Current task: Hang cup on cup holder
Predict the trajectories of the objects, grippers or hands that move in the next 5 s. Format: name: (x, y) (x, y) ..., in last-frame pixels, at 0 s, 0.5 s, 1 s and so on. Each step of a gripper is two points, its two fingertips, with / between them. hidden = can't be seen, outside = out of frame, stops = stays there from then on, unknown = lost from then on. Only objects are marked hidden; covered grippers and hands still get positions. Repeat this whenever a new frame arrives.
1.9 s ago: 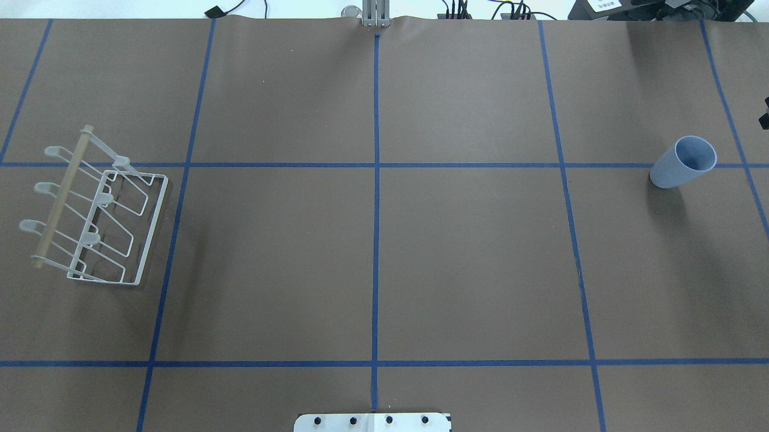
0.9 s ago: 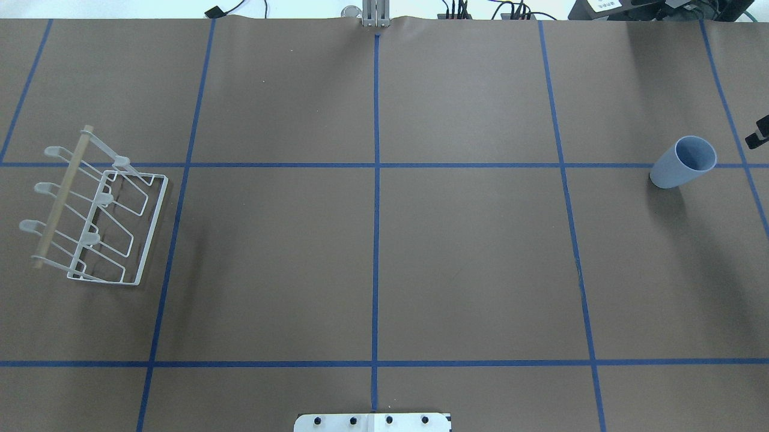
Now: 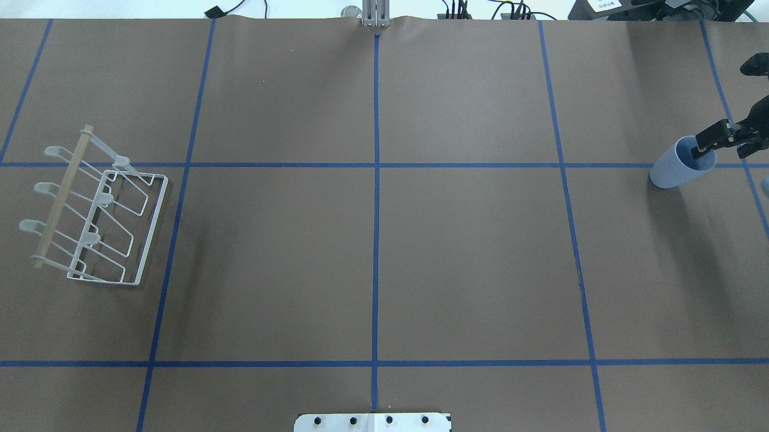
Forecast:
light blue cup: (682, 162) (680, 161) (677, 160) (676, 142) (635, 123) (590, 111) (504, 106) (443, 110) (397, 118) (371, 128) (364, 137)
robot's left gripper: outside outside outside outside outside (9, 102)/(54, 94) (44, 102)/(88, 89) (115, 101)/(153, 76) (198, 120)/(218, 84) (270, 139)/(277, 91) (289, 148)/(286, 90)
robot's right gripper: (695, 155)/(737, 154) (680, 161)/(719, 159) (691, 159)/(699, 159) (699, 140)/(701, 140) (651, 127)/(653, 128) (610, 122)/(611, 123) (522, 123)/(524, 125) (446, 130)/(447, 133) (413, 144)/(414, 147) (383, 157)/(383, 160) (381, 166)/(382, 169)

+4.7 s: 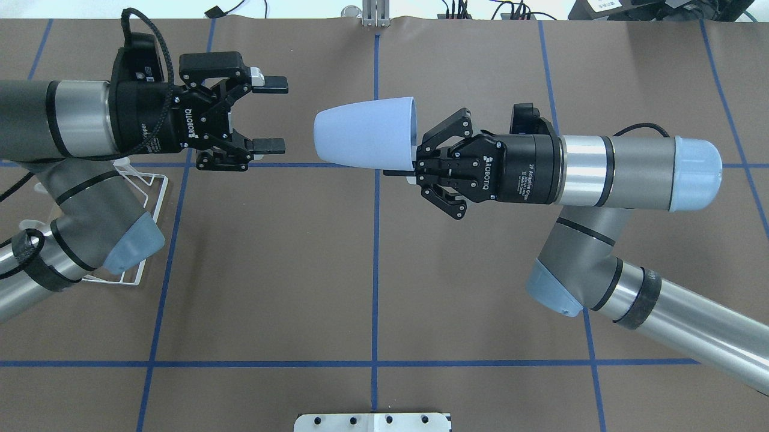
light blue cup: (367, 133) (362, 142) (357, 149) (353, 153) (351, 156) (351, 155) (352, 154) (309, 112) (204, 63) (125, 52) (52, 55)
robot's left gripper: (282, 142)/(284, 88) (300, 158)/(293, 100) (314, 167)/(306, 106) (325, 177)/(319, 117) (330, 185)/(324, 125) (332, 181)/(324, 124) (333, 177)/(327, 128) (300, 141)/(291, 91) (180, 75)/(177, 36) (68, 42)/(79, 17) (17, 50)/(37, 32)
robot's right gripper: (382, 162)/(382, 166) (379, 170)/(379, 174) (369, 179)/(369, 183) (366, 181)/(366, 185) (365, 184)/(365, 188) (364, 186)/(364, 191) (375, 159)/(373, 213) (456, 125)/(447, 186) (540, 126)/(539, 155) (639, 97)/(654, 105) (720, 81)/(751, 76)

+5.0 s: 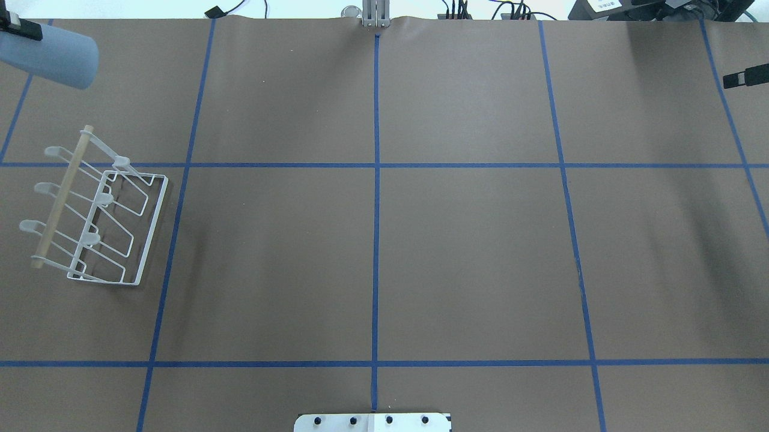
light blue cup: (47, 55) (61, 88) (55, 88) (55, 107) (74, 130) (93, 139) (103, 144) (111, 156) (120, 164) (133, 172) (143, 175)
robot's left gripper: (17, 53)/(38, 34) (30, 85)/(59, 69) (22, 77)/(56, 76) (2, 82)/(45, 88) (44, 114)/(87, 120) (60, 122)/(103, 128) (72, 126)/(114, 132) (81, 139)/(122, 145) (92, 148)/(131, 154) (97, 153)/(135, 158) (91, 146)/(141, 154)
robot's right gripper: (722, 82)/(754, 76) (734, 88)/outside (734, 91)/outside (735, 99)/outside (745, 97)/outside (759, 87)/outside (761, 87)/outside (761, 88)/outside (760, 87)/outside (758, 86)/outside (754, 86)/outside

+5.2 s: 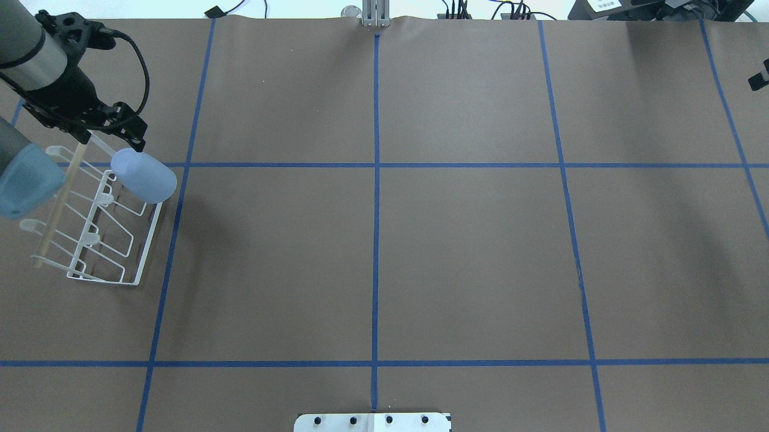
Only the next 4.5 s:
robot's left gripper: (85, 139)/(135, 147) outside/(24, 124) outside outside outside outside outside outside outside outside
robot's right gripper: (752, 86)/outside (749, 88)/outside outside outside outside outside outside stops

